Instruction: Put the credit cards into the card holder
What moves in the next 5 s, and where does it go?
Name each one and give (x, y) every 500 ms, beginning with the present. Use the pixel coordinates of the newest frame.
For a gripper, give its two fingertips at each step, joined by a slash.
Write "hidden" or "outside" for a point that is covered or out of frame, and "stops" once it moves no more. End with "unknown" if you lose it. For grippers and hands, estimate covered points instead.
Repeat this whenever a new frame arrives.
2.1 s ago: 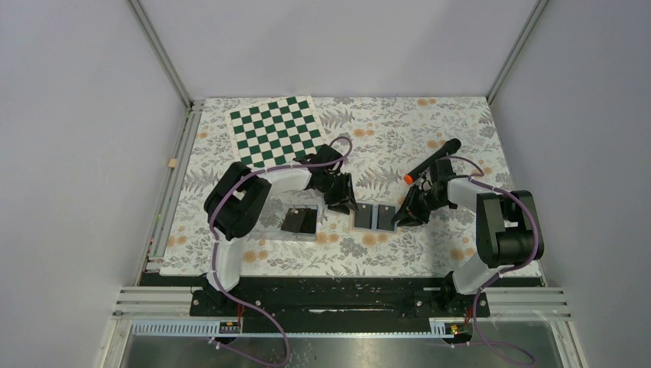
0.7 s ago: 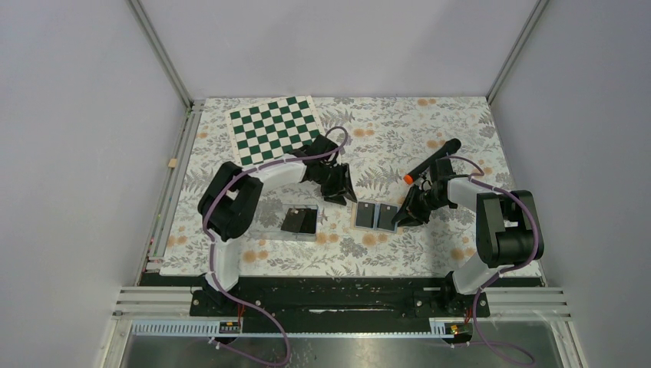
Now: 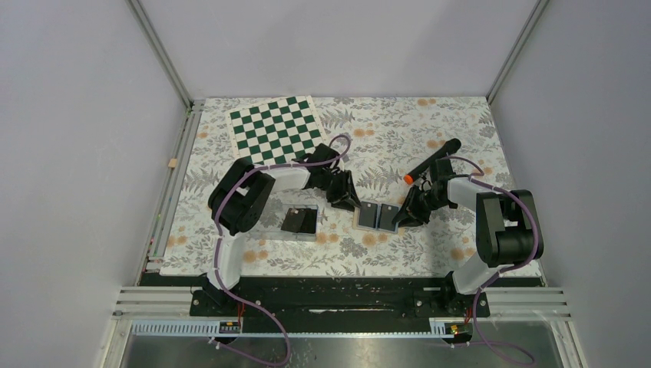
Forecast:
tan card holder: (377, 217) (380, 216) (388, 214) (390, 215) stops
robot's left gripper: (355, 209)/(361, 207) (365, 204)/(370, 202) (386, 210)/(391, 208) (384, 220)/(389, 217) (383, 220)/(389, 219) (385, 221)/(391, 220) (392, 213)/(399, 211) (402, 212)/(409, 211) (398, 214)/(404, 213) (402, 214)/(403, 214) (397, 212)/(397, 212)
robot's right gripper: (393, 221)/(398, 225) (393, 221)/(397, 225) (393, 221)/(398, 225) (399, 219)/(404, 222) (403, 214)/(409, 217) (404, 198)/(407, 200) (400, 204)/(400, 204) (400, 207)/(400, 207) stops

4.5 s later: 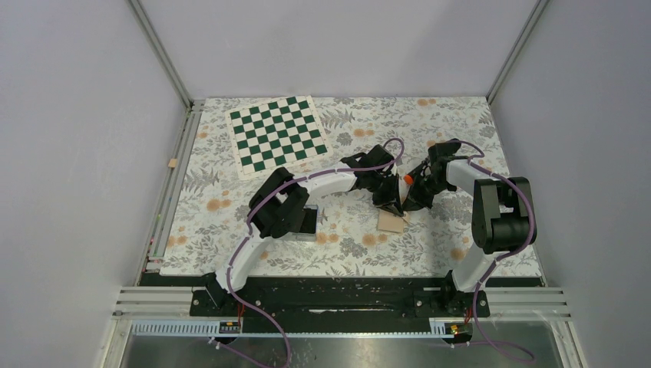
robot's left gripper: (402, 214)/(402, 214) (396, 212)/(397, 212) (392, 208)/(392, 208) (388, 210)/(389, 210) stops

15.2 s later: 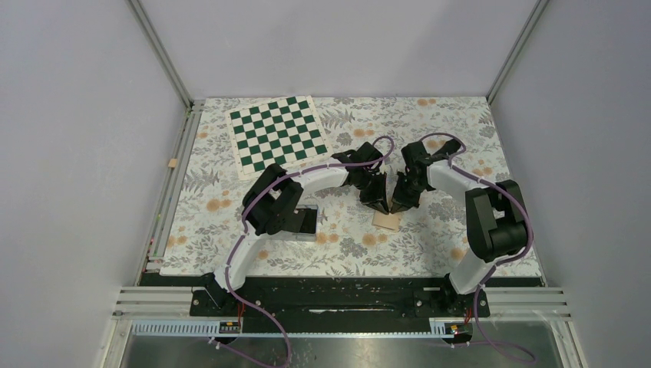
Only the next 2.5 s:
robot's left gripper: (387, 212)/(388, 212) (387, 213)/(388, 213) (381, 210)/(390, 209) (348, 168)/(365, 159) (252, 153)/(278, 148) (236, 187)/(264, 189)
robot's right gripper: (393, 212)/(393, 212) (392, 212)/(392, 212) (393, 208)/(393, 208) (400, 169)/(421, 182) (433, 178)/(458, 190) (434, 185)/(460, 190)

